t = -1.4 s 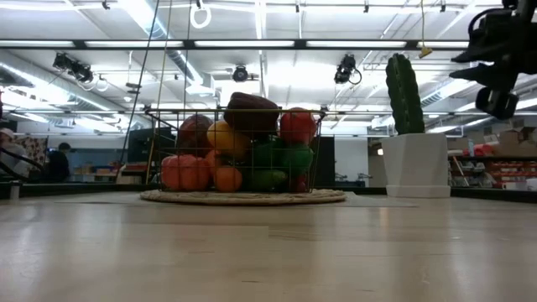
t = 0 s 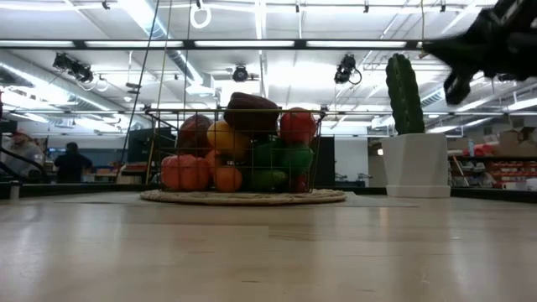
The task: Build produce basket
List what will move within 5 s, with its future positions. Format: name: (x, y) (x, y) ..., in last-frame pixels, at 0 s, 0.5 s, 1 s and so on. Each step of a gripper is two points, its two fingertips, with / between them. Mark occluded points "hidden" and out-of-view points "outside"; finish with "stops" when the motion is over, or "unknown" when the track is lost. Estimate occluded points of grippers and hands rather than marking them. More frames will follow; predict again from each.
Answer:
robot's left gripper: outside outside outside outside outside outside outside (132, 36)/(132, 35) (139, 71)/(139, 70) (142, 89)/(141, 87) (143, 87)/(142, 85)
robot's right gripper: (421, 42)/(421, 42) (415, 72)/(414, 72) (414, 82)/(414, 83) stops

